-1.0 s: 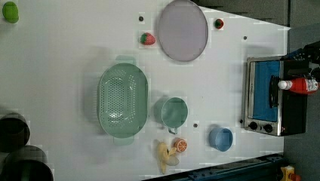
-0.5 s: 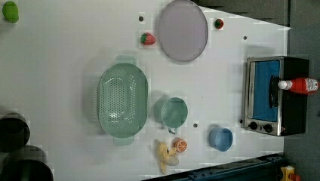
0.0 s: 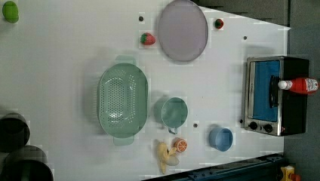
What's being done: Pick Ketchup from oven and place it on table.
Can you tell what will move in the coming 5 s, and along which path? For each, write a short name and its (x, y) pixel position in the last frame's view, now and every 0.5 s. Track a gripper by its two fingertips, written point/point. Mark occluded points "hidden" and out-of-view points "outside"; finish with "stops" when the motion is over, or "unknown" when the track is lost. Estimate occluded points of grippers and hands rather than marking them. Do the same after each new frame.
red ketchup bottle: (300, 86) (300, 86) (300, 86) (300, 85) (301, 87) (303, 87) (314, 84) (318, 67) (281, 69) (234, 84) (216, 95)
black robot gripper: outside outside outside (304, 71)/(306, 96) (306, 76)/(307, 95) (308, 78)/(308, 94) outside outside (254, 61)/(273, 76) (228, 73)/(243, 87) (211, 86)/(223, 98)

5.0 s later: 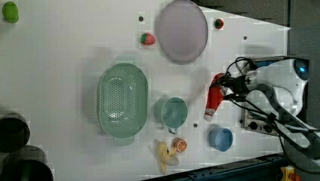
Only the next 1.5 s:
red ketchup bottle: (215, 95) (212, 99) (210, 101) (210, 101)
black robot gripper: (210, 86)/(222, 99) (221, 80)/(235, 94) (237, 69)/(252, 86) outside

